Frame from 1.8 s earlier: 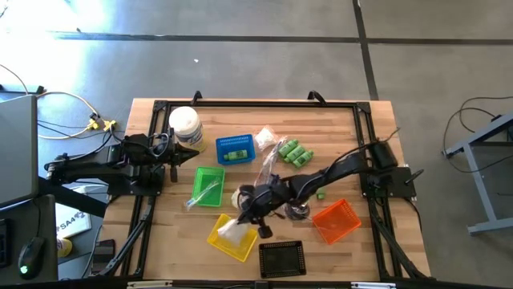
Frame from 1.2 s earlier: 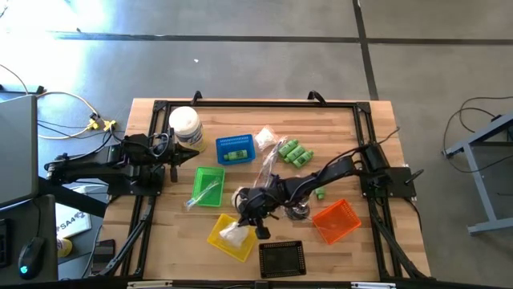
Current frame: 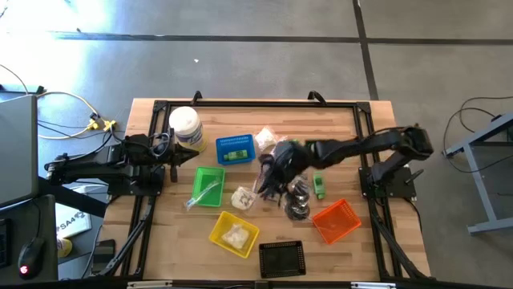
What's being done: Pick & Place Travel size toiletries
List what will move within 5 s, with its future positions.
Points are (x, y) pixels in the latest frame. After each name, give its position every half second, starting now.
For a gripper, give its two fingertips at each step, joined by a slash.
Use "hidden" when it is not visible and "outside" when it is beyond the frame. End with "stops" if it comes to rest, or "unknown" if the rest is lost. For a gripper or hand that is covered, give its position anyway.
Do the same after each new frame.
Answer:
robot's right gripper: (262, 196)/(261, 194) (275, 179)/(275, 179) (284, 171)/(284, 171) (285, 167)/(285, 167) (286, 162)/(286, 162) (289, 156)/(289, 156) (289, 170)/(290, 167) (283, 181)/(284, 172) (283, 183)/(283, 175) (283, 181)/(283, 179) (280, 182)/(280, 180)

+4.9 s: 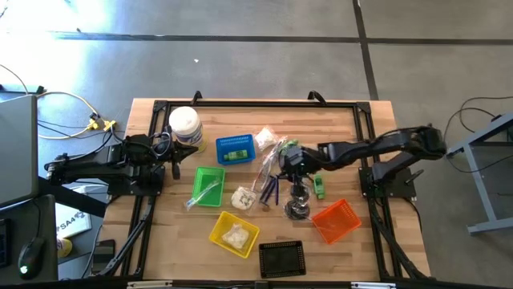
blue disposable razor: (277, 190) (285, 216) (283, 236) (276, 249) (274, 254) stops
robot's right gripper: (279, 179)/(279, 178) (284, 199)/(284, 198) (280, 228)/(280, 226) (272, 240)/(272, 239) (274, 240)/(273, 238) (275, 242)/(272, 236) (282, 248)/(278, 241) (296, 237)/(293, 231) (289, 203)/(287, 199) (286, 195)/(285, 192) (284, 187)/(283, 182)

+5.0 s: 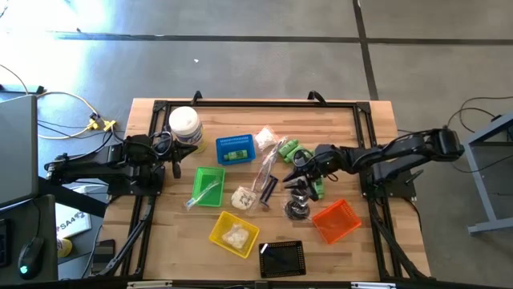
robot's right gripper: (284, 187)/(283, 182) (292, 191)/(291, 184) (288, 204)/(286, 195) (292, 221)/(289, 210) (288, 218)/(286, 208) (283, 214)/(283, 213) (283, 208)/(283, 208) (319, 218)/(319, 218) (335, 224)/(335, 223) (335, 228)/(335, 226) (335, 233)/(334, 224)

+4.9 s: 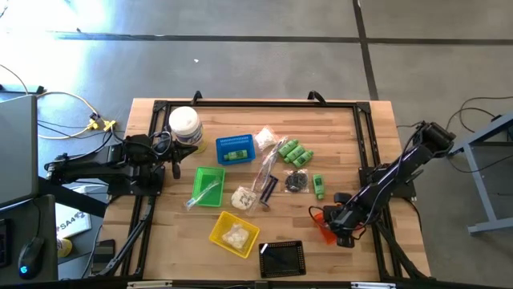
small green bottle: (318, 186) (318, 186) (318, 186) (318, 186) (318, 186) (318, 186) (318, 186) (317, 183) (309, 170) (298, 157) (273, 144)
robot's right gripper: (335, 232)/(335, 224) (322, 214)/(323, 205) (301, 189)/(304, 181) (309, 169)/(315, 163) (313, 178)/(321, 172) (313, 183)/(327, 175) (312, 187)/(323, 179) (313, 184)/(317, 180) (306, 179)/(310, 174) (287, 152)/(290, 146) (260, 147)/(261, 139)

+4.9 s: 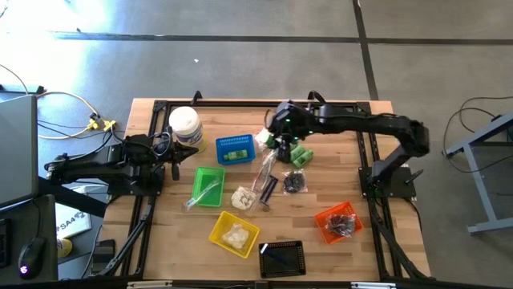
small green bottle: (276, 144) (261, 144) (246, 143) (237, 146) stops
robot's left gripper: (198, 150)/(198, 150) (198, 150)/(198, 150) (199, 150)/(199, 150) (199, 150)/(199, 150) (198, 150)/(198, 150) (198, 150)/(198, 150) (199, 150)/(199, 150) (201, 147)/(201, 147) (245, 144)/(245, 145) (271, 140)/(274, 152) (272, 145)/(276, 155)
robot's right gripper: (267, 147)/(269, 140) (234, 141)/(234, 134) (231, 149)/(231, 142) (232, 149)/(233, 142) (228, 152)/(229, 142) (251, 140)/(251, 140) (305, 164)/(305, 164) (320, 167)/(320, 167) (318, 178)/(318, 178) (321, 188)/(320, 188) (323, 195)/(323, 195)

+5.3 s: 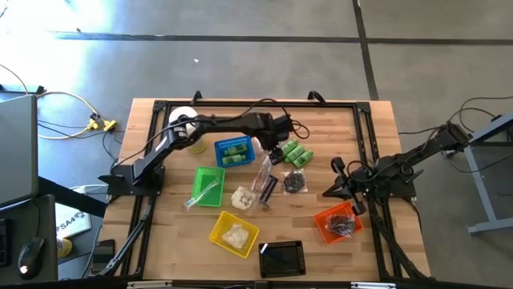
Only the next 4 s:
toothbrush in clear wrapper: (273, 155) (272, 155) (271, 154) (273, 151) (273, 142) (230, 160) (203, 174) (201, 181) (199, 189)
robot's left gripper: (273, 146)/(278, 156) (274, 147)/(279, 157) (275, 150)/(278, 155) (275, 151)/(276, 153) (278, 143)/(279, 144) (245, 148)/(246, 149) (201, 176)/(201, 177) (201, 186)/(201, 187) (203, 190)/(203, 191)

